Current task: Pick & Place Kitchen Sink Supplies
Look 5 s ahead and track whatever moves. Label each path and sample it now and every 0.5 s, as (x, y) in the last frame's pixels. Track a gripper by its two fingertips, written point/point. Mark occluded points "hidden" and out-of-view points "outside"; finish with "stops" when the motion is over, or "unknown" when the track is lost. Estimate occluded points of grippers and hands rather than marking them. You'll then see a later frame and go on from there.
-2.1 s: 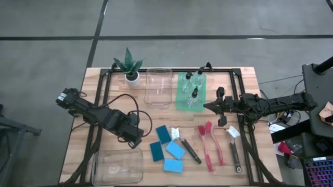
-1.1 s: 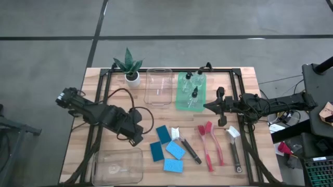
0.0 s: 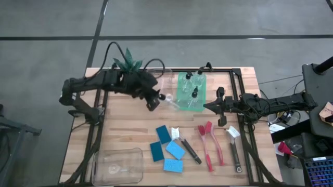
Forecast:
clear soap dispenser with black pump: (170, 101) (177, 96) (180, 97) (180, 99) (180, 99) (181, 101) (183, 101) (186, 101) stops
robot's left gripper: (158, 93)/(159, 95) (165, 85)/(167, 88) (171, 87)/(173, 90) (172, 89)/(174, 91) (173, 89)/(174, 91) (175, 90)/(177, 93) (169, 91)/(170, 97) (171, 103)/(170, 110) (176, 108)/(177, 116) (172, 112)/(176, 118) (173, 107)/(177, 112)

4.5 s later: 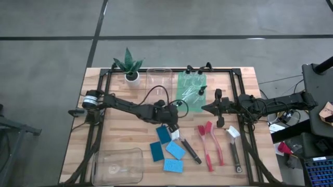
robot's left gripper: (172, 112)/(176, 118) (173, 106)/(177, 111) (169, 106)/(173, 111) (171, 103)/(175, 108) (173, 103)/(177, 107) (175, 104)/(176, 106) (173, 102)/(174, 104) (174, 90)/(174, 91) (173, 92)/(174, 93) (171, 98)/(173, 104) (159, 102)/(159, 108)
robot's right gripper: (201, 108)/(201, 108) (201, 108)/(201, 108) (201, 108)/(201, 108) (201, 108)/(201, 108) (201, 108)/(201, 108) (201, 108)/(201, 108) (201, 108)/(201, 108) (201, 108)/(201, 108) (199, 111)/(199, 111) (188, 119)/(188, 113) (181, 112)/(180, 104)

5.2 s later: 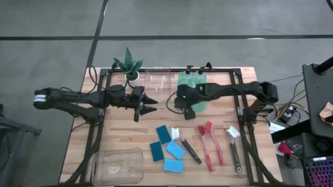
clear soap dispenser with black pump: hidden (186, 99) (186, 99) (186, 99) (186, 98) (186, 97) hidden (184, 88) (184, 84) (184, 84) (184, 87)
robot's right gripper: (179, 109)/(177, 102) (178, 108)/(175, 102) (178, 110)/(176, 104) (175, 110)/(173, 104) (173, 107)/(172, 105) (173, 105)/(172, 103) (170, 100)/(170, 98) (173, 91)/(174, 89) (182, 84)/(182, 83) (182, 85)/(182, 84) (183, 87)/(183, 86)

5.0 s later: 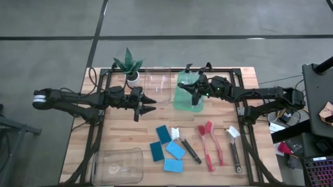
robot's left gripper: (156, 102)/(156, 108) (156, 102)/(156, 108) (156, 102)/(156, 108) (156, 101)/(156, 107) (156, 102)/(156, 107) (156, 102)/(156, 107) (156, 101)/(156, 107) (157, 98)/(157, 104) (162, 90)/(163, 97) (170, 91)/(172, 98) (176, 88)/(178, 96)
robot's right gripper: (183, 87)/(183, 86) (183, 90)/(183, 89) (185, 87)/(185, 87) (185, 86)/(186, 86) (186, 84)/(186, 84) (188, 82)/(188, 82) (188, 83)/(188, 83) (188, 87)/(188, 87) (189, 87)/(189, 87) (188, 90)/(188, 90) (188, 91)/(188, 91)

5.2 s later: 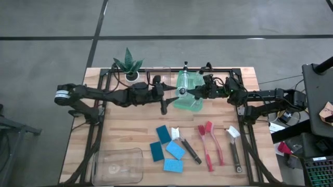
robot's left gripper: (177, 88)/(179, 97) (181, 86)/(183, 98) (184, 87)/(186, 96) (184, 89)/(184, 89) (183, 86)/(183, 87) (184, 82)/(184, 83) (187, 86)/(187, 87) (186, 88)/(187, 90) (186, 89)/(188, 94) (185, 91)/(187, 98) (181, 91)/(184, 98)
robot's right gripper: (188, 91)/(188, 91) (188, 91)/(188, 91) (188, 91)/(188, 91) (188, 92)/(188, 92) (191, 92)/(190, 91) (196, 93)/(193, 91) (198, 95)/(195, 92) stops

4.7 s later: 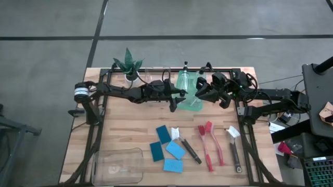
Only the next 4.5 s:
robot's left gripper: (183, 92)/(185, 99) (179, 91)/(182, 98) (177, 99)/(178, 106) (176, 117)/(176, 125) (180, 120)/(180, 130) (178, 127)/(177, 132) (165, 136)/(164, 140) (162, 124)/(163, 133) (159, 122)/(161, 129) (160, 125)/(162, 129)
robot's right gripper: (198, 97)/(196, 95) (199, 98)/(196, 95) (199, 100)/(197, 98) (199, 113)/(197, 112) (197, 124)/(197, 123) (204, 129)/(204, 129) (196, 132)/(196, 132) (193, 130)/(193, 130) stops

